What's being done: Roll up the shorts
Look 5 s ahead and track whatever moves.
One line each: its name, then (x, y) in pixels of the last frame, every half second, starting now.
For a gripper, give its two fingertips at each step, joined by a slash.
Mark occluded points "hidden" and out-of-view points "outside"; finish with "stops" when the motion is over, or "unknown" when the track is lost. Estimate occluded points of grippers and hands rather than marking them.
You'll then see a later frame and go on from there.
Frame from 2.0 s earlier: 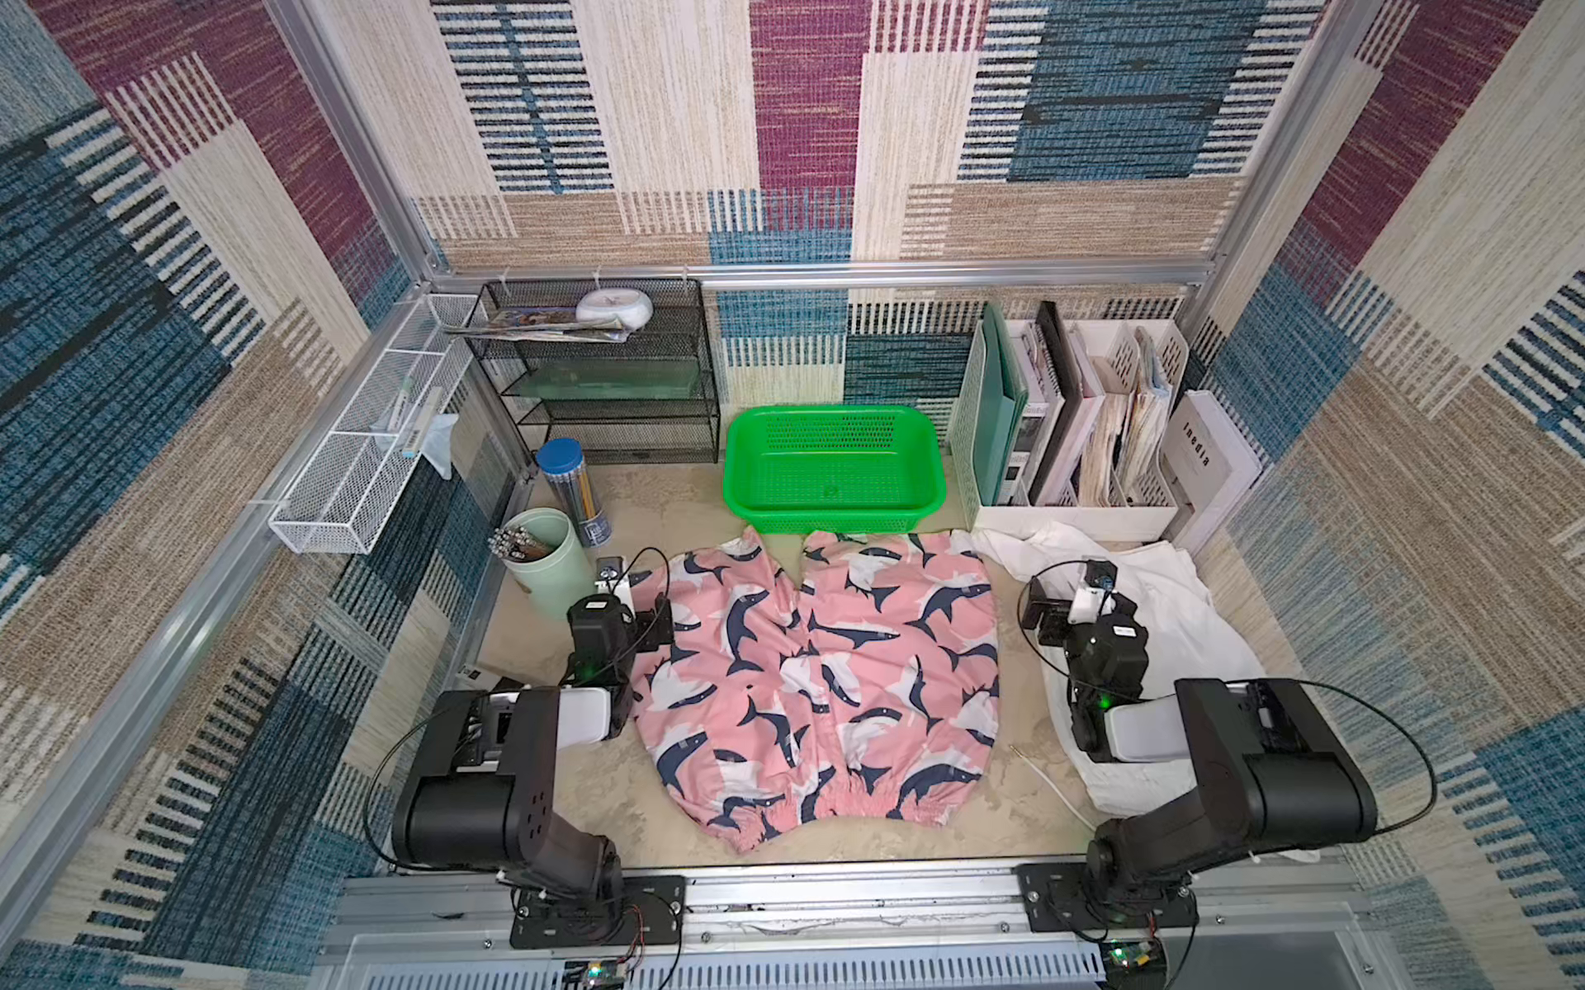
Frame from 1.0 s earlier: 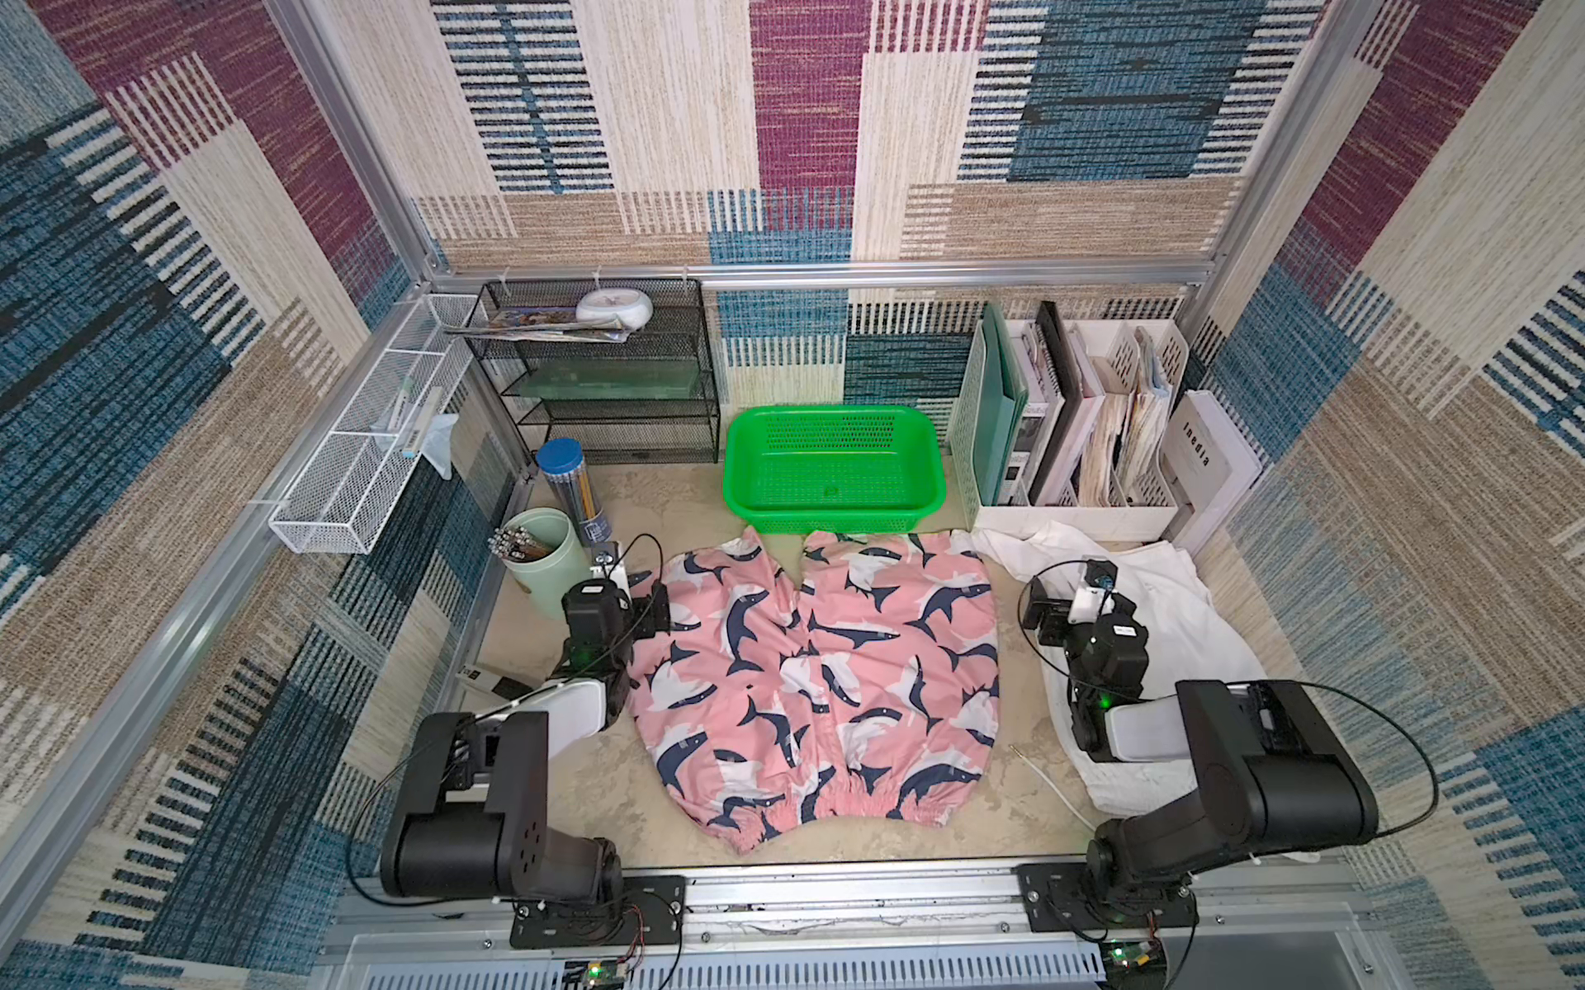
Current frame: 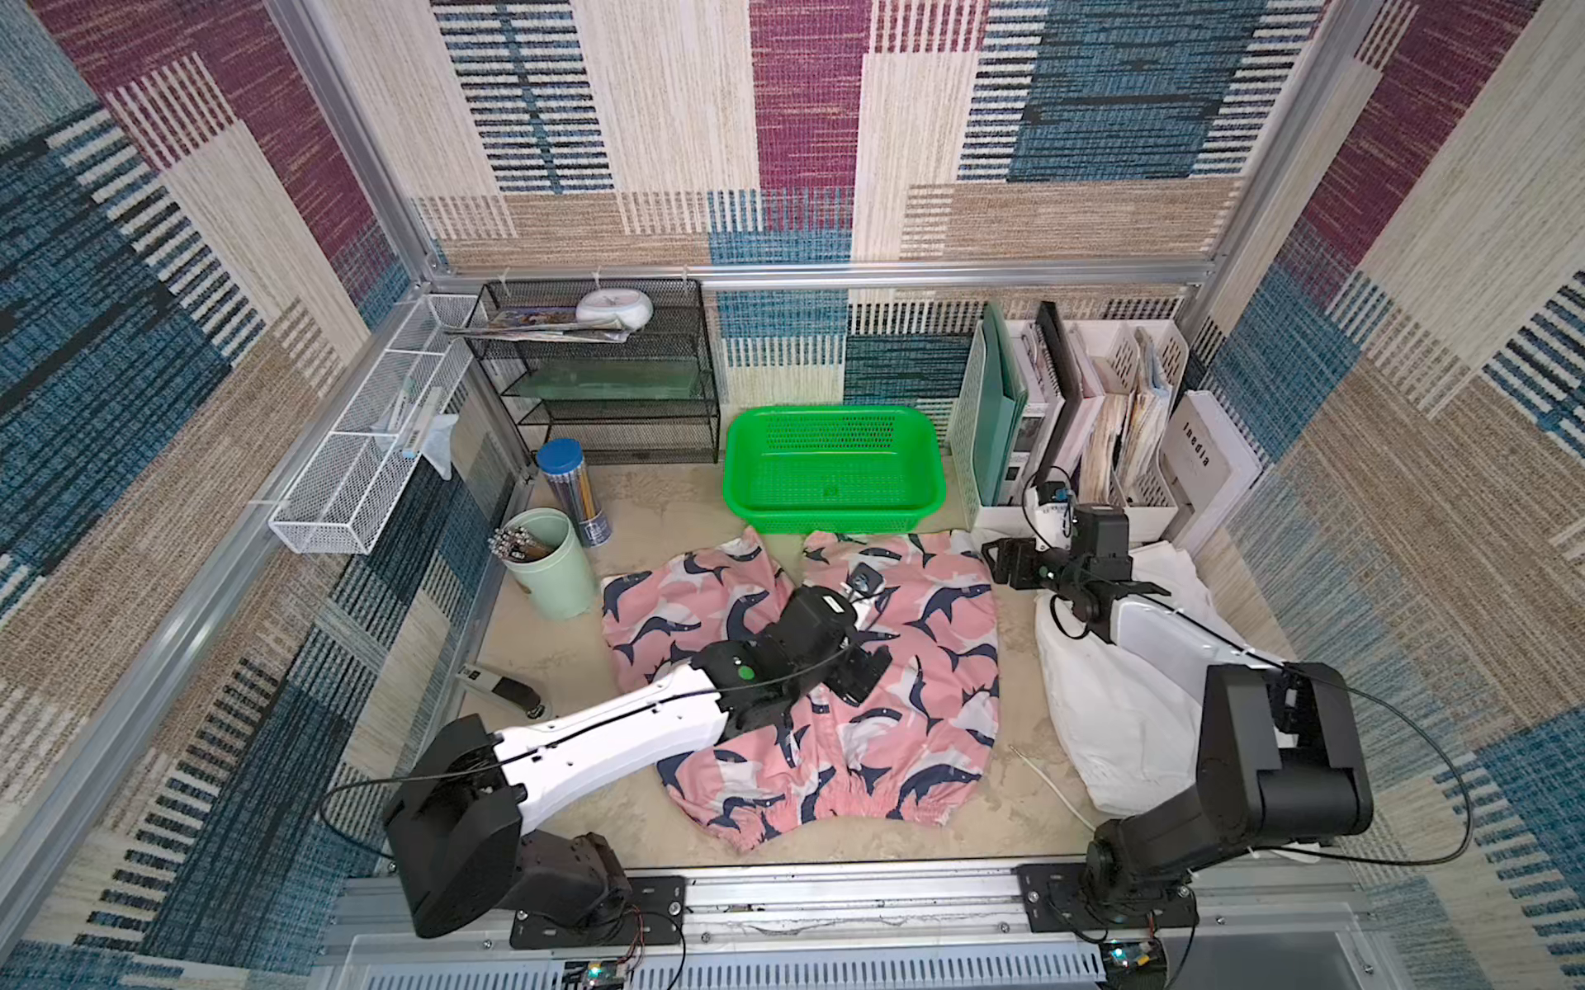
pink shark-print shorts: (810, 678) (810, 678) (810, 678) (810, 678) (806, 677) (802, 676) (774, 680) (757, 687) (777, 685) (823, 675) (868, 665)
robot's left gripper: (823, 601)/(880, 644) (921, 666)/(964, 726) (962, 705)/(995, 771) (951, 722)/(973, 776) (962, 754)/(963, 758) (978, 715)/(979, 718) (880, 721)/(882, 724) (793, 739)/(795, 741) (790, 743)/(792, 745) (873, 728)/(876, 731) (903, 715)/(905, 718)
robot's right gripper: (985, 546)/(1028, 545) (958, 568)/(995, 567) (957, 580)/(991, 579) (957, 576)/(984, 575) (980, 577)/(982, 577) (973, 526)/(975, 526) (840, 530)/(841, 529) (764, 587)/(765, 586) (786, 632)/(788, 632) (899, 629)/(901, 629) (932, 561)/(934, 560)

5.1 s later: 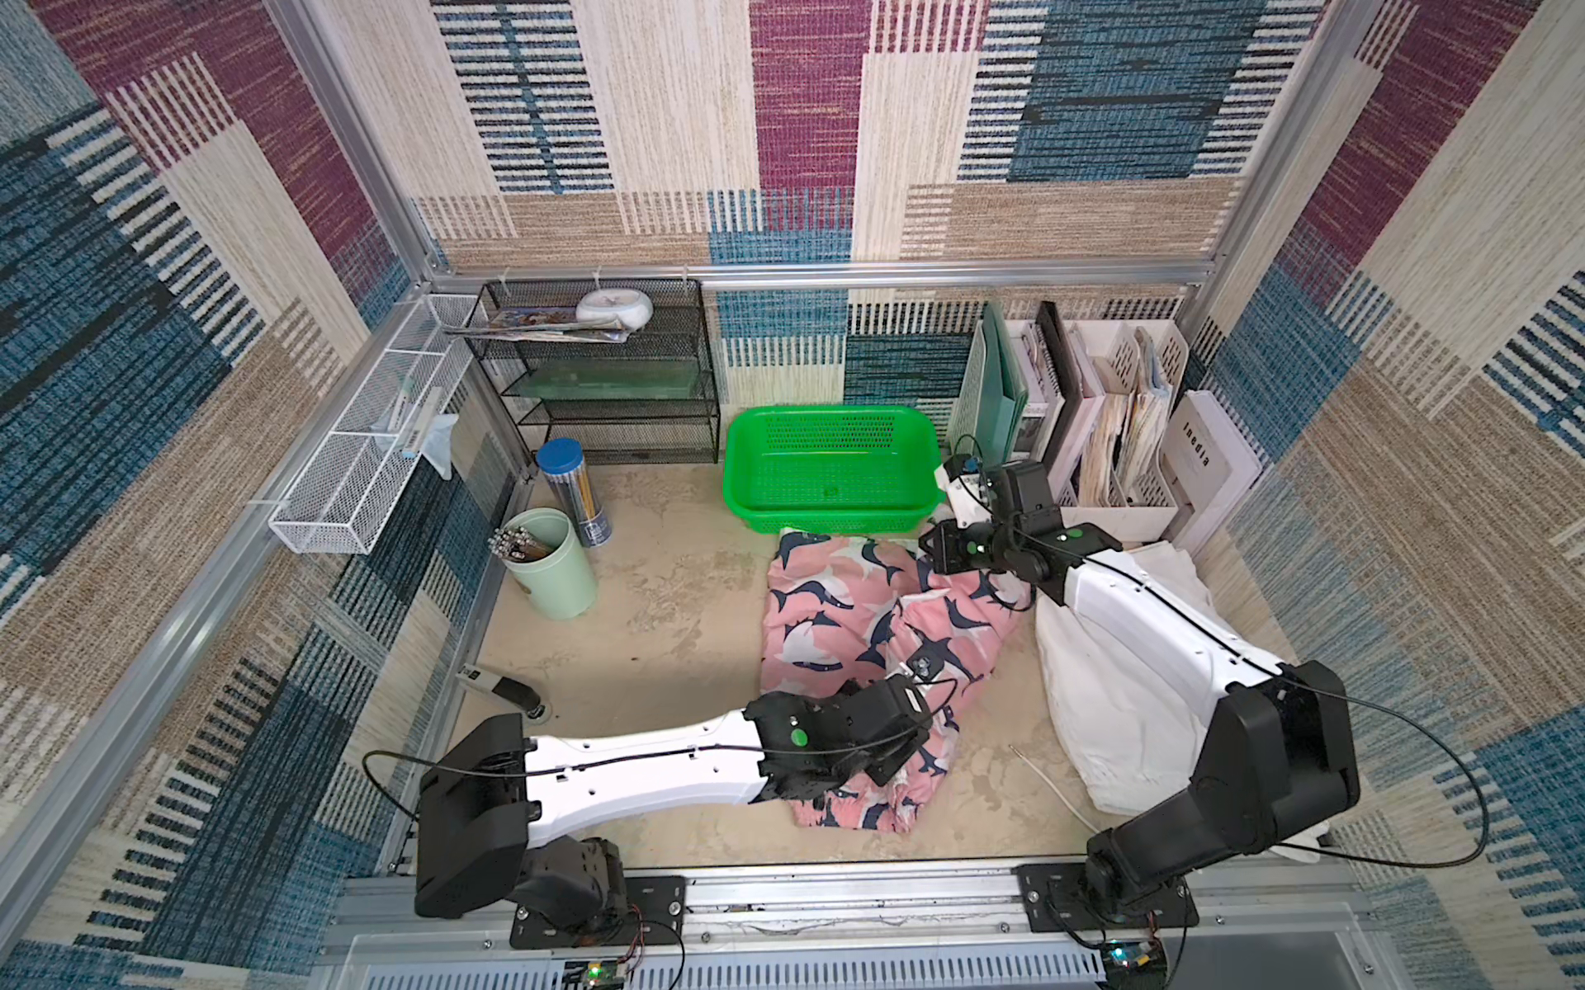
pink shark-print shorts: (877, 663) (863, 661) (853, 669) (846, 675) (842, 678) (842, 678) (842, 671) (847, 651) stops
robot's left gripper: (895, 711)/(897, 713) (840, 699)/(843, 701) (779, 705)/(783, 707) (719, 688)/(789, 707) (763, 658)/(764, 658) (816, 682)/(818, 684) (822, 701)/(824, 702) (837, 670)/(839, 671) (850, 636)/(852, 638) (829, 708)/(831, 710) (807, 737)/(810, 738)
robot's right gripper: (922, 542)/(924, 542) (842, 515)/(844, 514) (800, 555)/(802, 554) (778, 544)/(802, 535) (857, 596)/(885, 587) (909, 674)/(911, 673) (916, 652)/(918, 652) (912, 606)/(914, 606) (908, 587)/(933, 583) (921, 688)/(963, 690) (918, 741)/(952, 751)

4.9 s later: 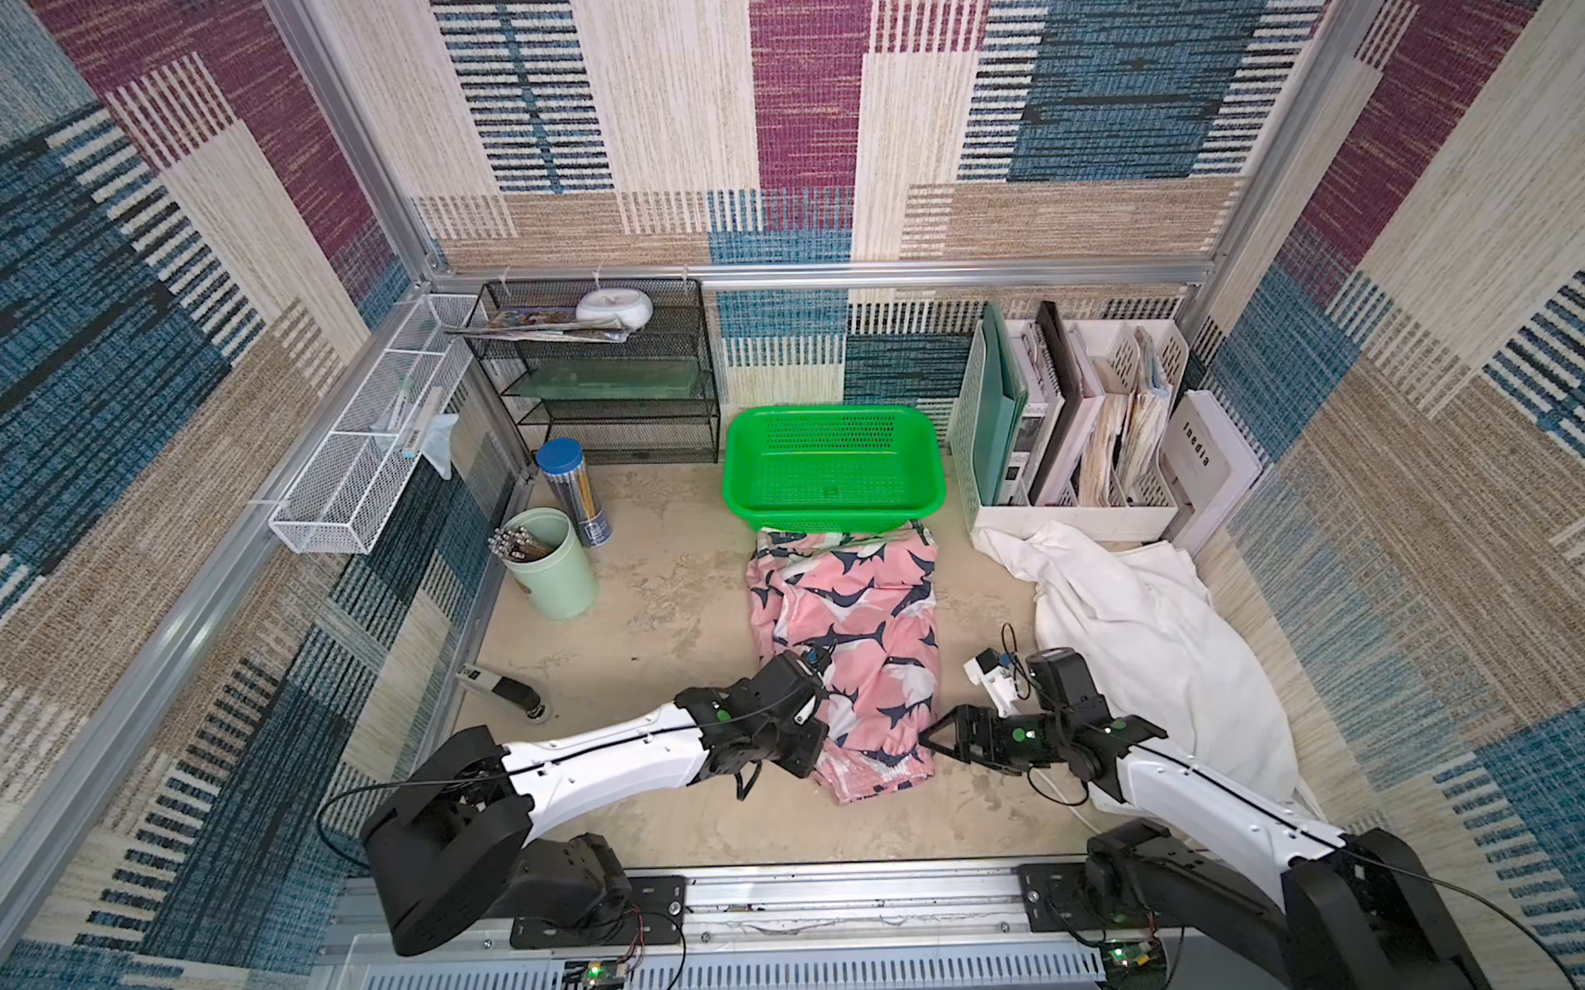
robot's left gripper: (813, 736)/(815, 737) (797, 746)/(799, 747) (806, 740)/(808, 741) (816, 732)/(818, 733) (817, 732)/(819, 733) (800, 728)/(807, 733) (813, 697)/(845, 739) (849, 694)/(879, 759) (855, 694)/(881, 754) (857, 718)/(857, 719) (847, 729)/(849, 735)
robot's right gripper: (921, 738)/(957, 749) (909, 750)/(938, 758) (900, 754)/(923, 762) (888, 753)/(908, 759) (887, 744)/(901, 749) (892, 721)/(893, 722) (886, 703)/(890, 705) (887, 703)/(890, 705) (889, 706)/(892, 708) (890, 707)/(893, 709) (899, 674)/(934, 679)

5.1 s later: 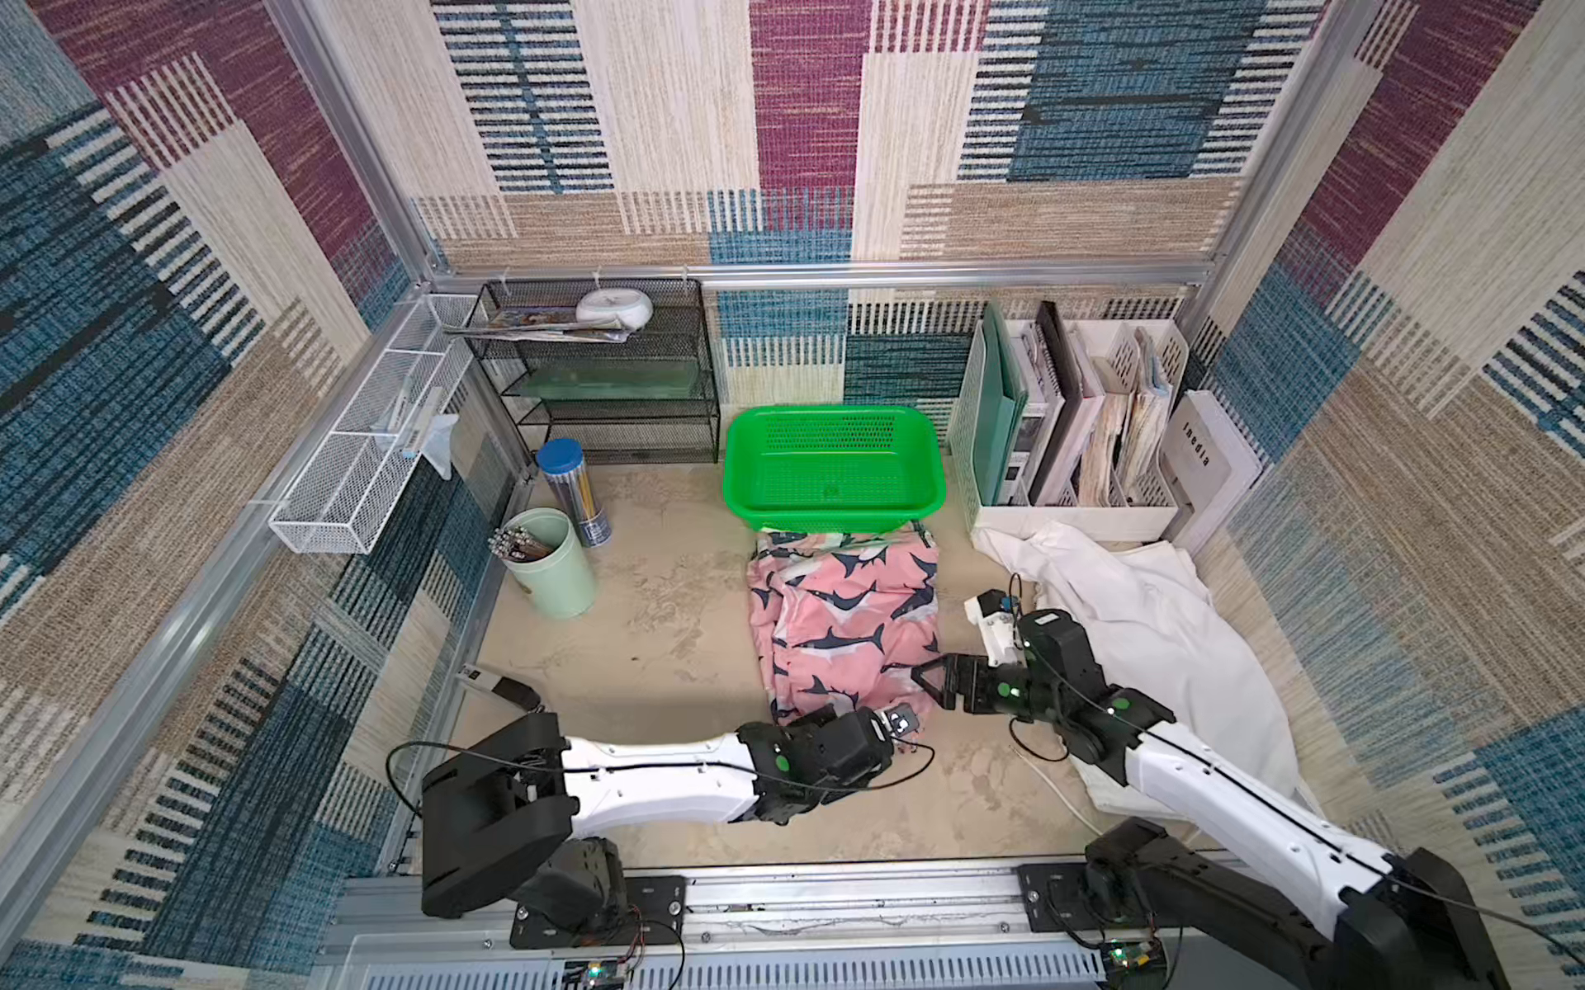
robot's right gripper: (913, 671)/(950, 673) (962, 663)/(1000, 646) (947, 654)/(982, 628) (922, 696)/(949, 646) (901, 769)/(904, 710) (890, 777)/(883, 723) (890, 788)/(879, 734) (899, 766)/(892, 711) (885, 763)/(878, 716) (876, 754)/(873, 738) (876, 745)/(875, 741)

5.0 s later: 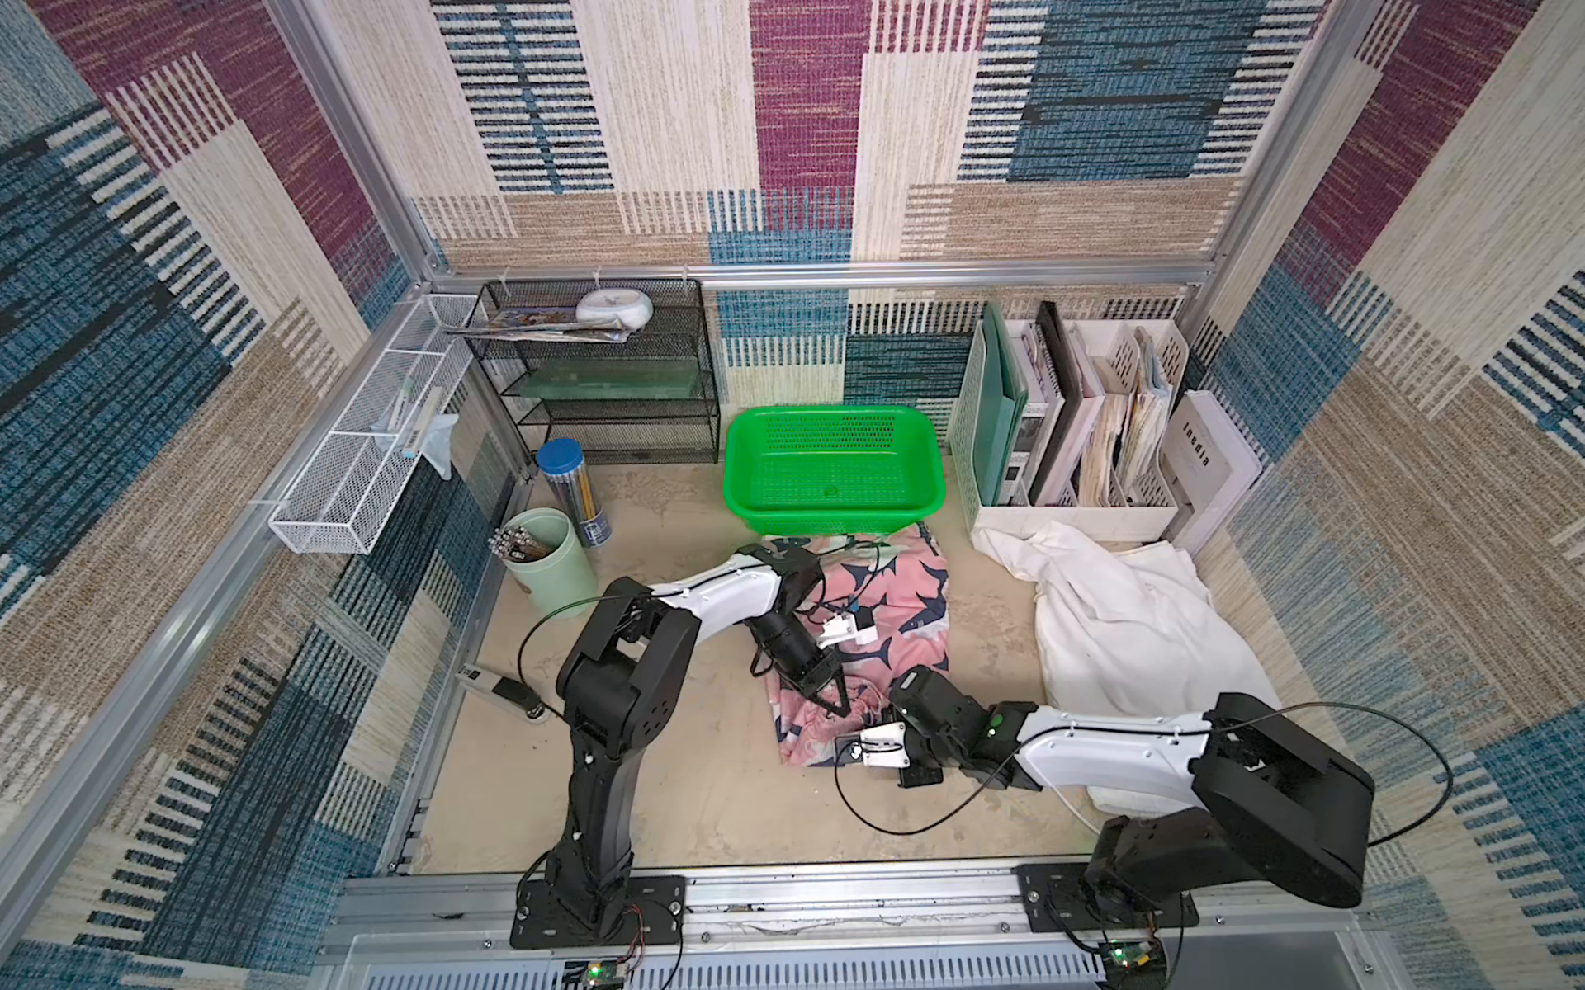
robot's left gripper: (841, 711)/(847, 716) (796, 655)/(805, 662) (743, 610)/(755, 621) (779, 637)/(789, 652) (810, 670)/(817, 688) (832, 686)/(838, 730) (843, 692)/(844, 735) (840, 688)/(843, 719) (834, 698)/(835, 707) (824, 694)/(826, 703) (823, 705)/(825, 714)
robot's right gripper: (876, 745)/(875, 741) (881, 739)/(881, 735) (871, 715)/(872, 711) (866, 697)/(866, 694) (866, 697)/(867, 696) (865, 691)/(866, 690) (865, 693)/(866, 692) (866, 691)/(867, 691) (875, 670)/(890, 665) (893, 656)/(918, 641) (912, 643)/(944, 609)

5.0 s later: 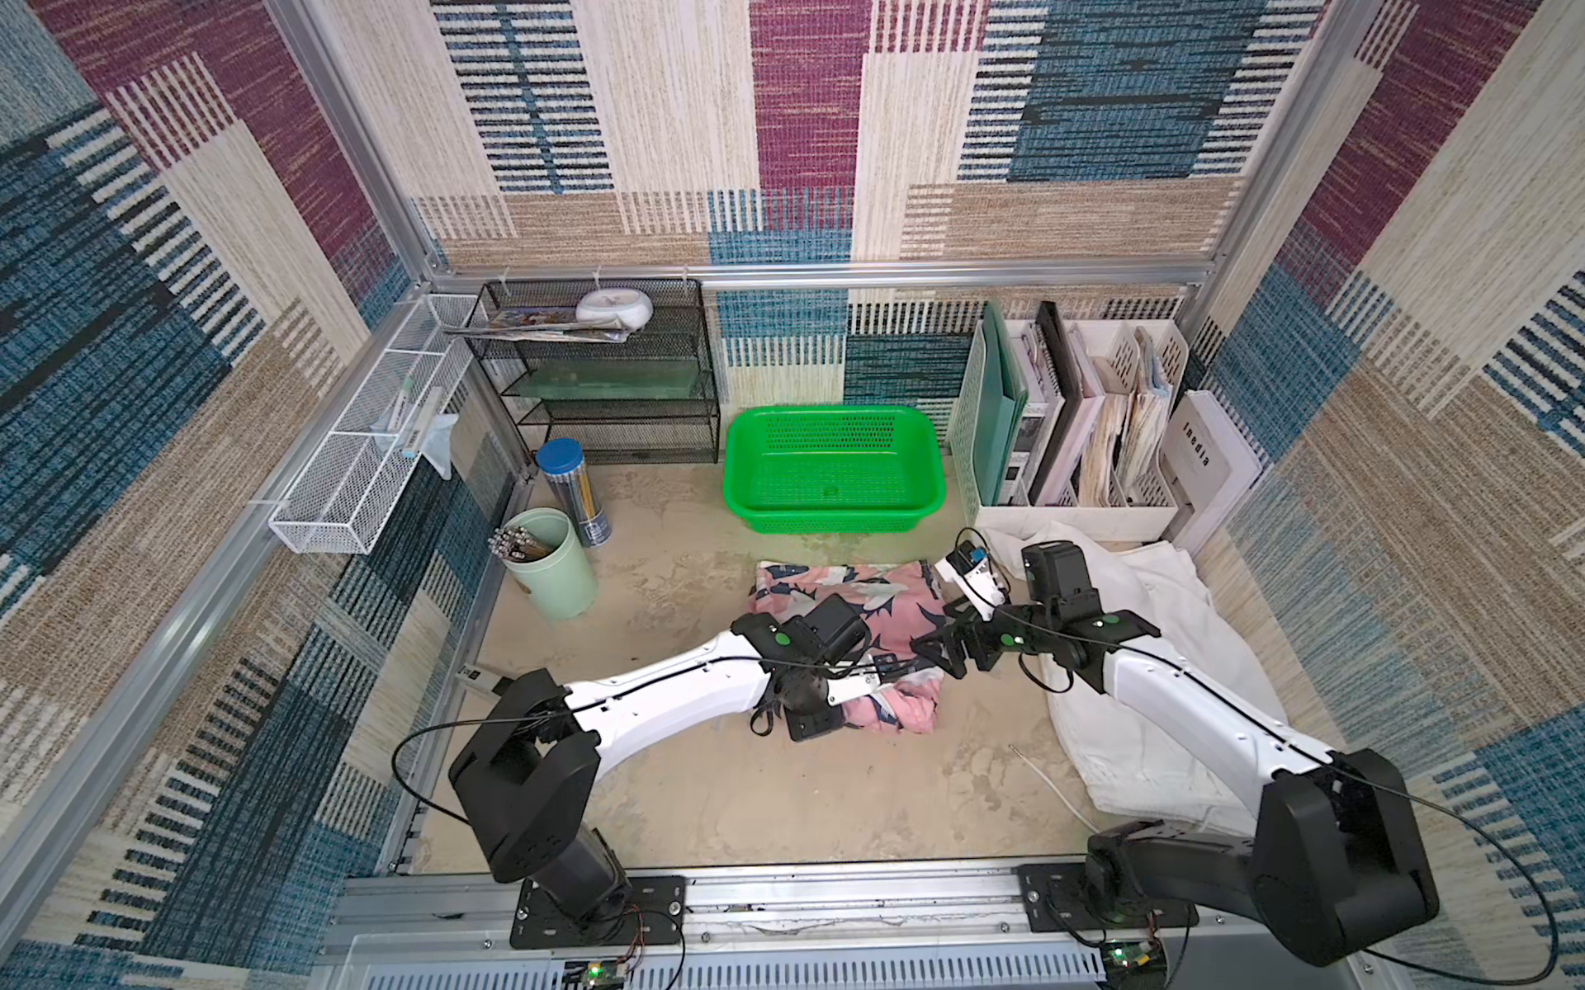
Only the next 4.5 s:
robot's left gripper: (823, 705)/(825, 714) (831, 717)/(834, 725) (835, 726)/(838, 731) (836, 730)/(839, 734) (834, 728)/(838, 732) (834, 728)/(840, 733) (826, 716)/(834, 726) (794, 668)/(811, 690) (756, 616)/(778, 645) (800, 661)/(812, 704)
robot's right gripper: (912, 643)/(944, 609) (912, 677)/(942, 616) (897, 736)/(908, 664) (897, 758)/(896, 697) (883, 753)/(881, 698) (874, 753)/(872, 708) (871, 729)/(871, 724) (877, 729)/(877, 722) (870, 724)/(870, 719) (870, 717)/(871, 713)

